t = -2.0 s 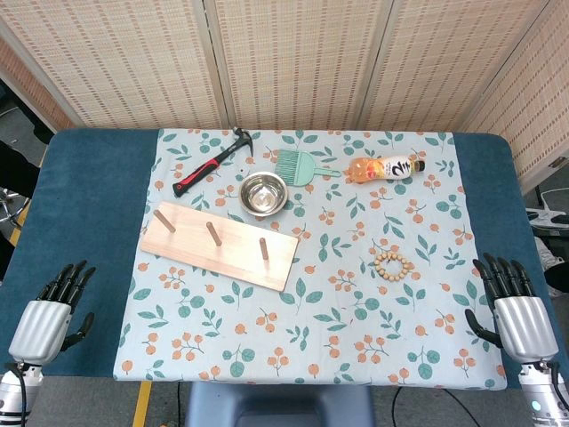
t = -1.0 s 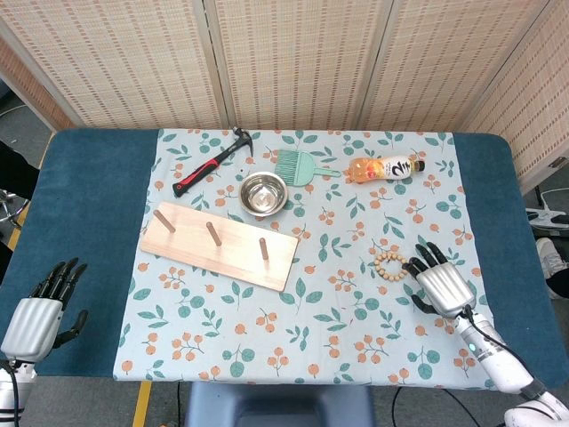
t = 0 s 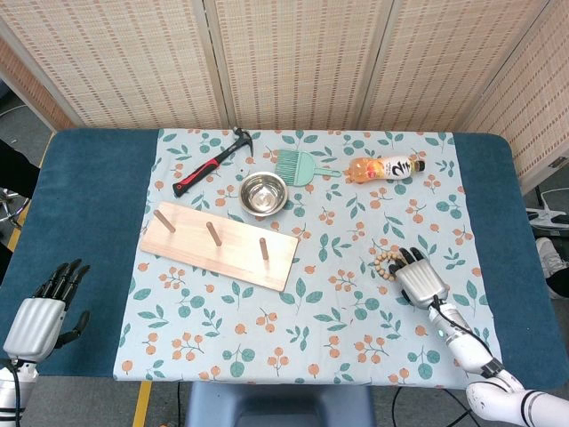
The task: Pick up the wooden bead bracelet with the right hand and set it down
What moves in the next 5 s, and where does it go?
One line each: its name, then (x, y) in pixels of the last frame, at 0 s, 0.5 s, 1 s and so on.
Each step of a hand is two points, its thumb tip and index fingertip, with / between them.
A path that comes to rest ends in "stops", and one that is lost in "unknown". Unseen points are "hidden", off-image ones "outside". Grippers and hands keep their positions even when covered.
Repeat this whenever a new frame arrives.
wooden bead bracelet: (391, 266) (396, 273) (395, 274) (382, 270) (391, 251) (401, 252) (377, 258) (361, 277) (368, 271) (374, 270) (385, 268)
right robot hand: (402, 291)/(389, 267) (399, 288)/(392, 270) (395, 286)/(389, 269) (386, 271)/(386, 262) (398, 248)/(395, 246) (411, 247)/(397, 240) (399, 247)/(364, 246) (378, 262)/(363, 271) (381, 263)/(370, 270) (390, 256)/(376, 268) (396, 258)/(385, 270)

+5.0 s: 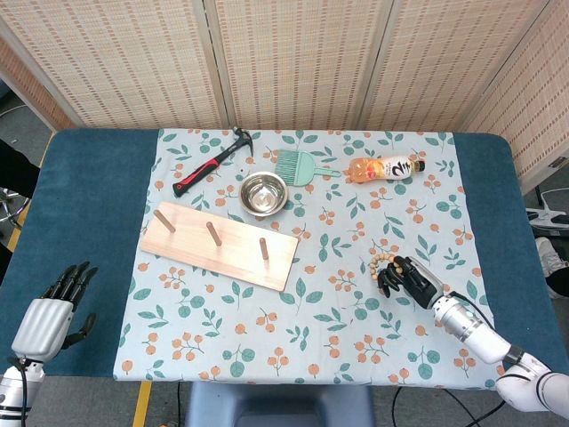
wooden bead bracelet: (385, 268) (388, 266) (386, 268) (381, 273) (372, 277) (376, 275) (380, 274) (380, 274) (378, 275) (381, 272) (384, 272)
right robot hand: (396, 258)/(385, 270) (394, 257)/(381, 265) (388, 264)/(377, 263) (393, 262)/(374, 269) (381, 271)/(365, 280) (385, 270)/(370, 278) (389, 269)/(375, 276) (389, 270)/(375, 277) (384, 271)/(373, 278) (387, 269)/(376, 276) (391, 268)/(378, 275)

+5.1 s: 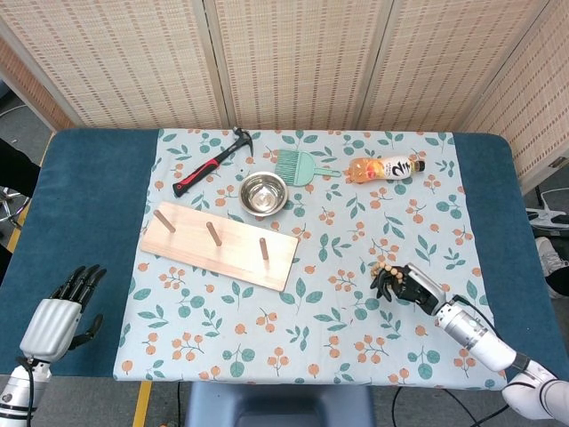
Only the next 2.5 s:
wooden bead bracelet: (385, 272) (384, 270) (391, 269) (397, 264) (388, 261) (382, 261)
right robot hand: (392, 268)/(379, 275) (389, 260)/(367, 260) (393, 271)/(387, 265) (394, 270)/(390, 260) (383, 282)/(377, 255) (375, 301)/(371, 252)

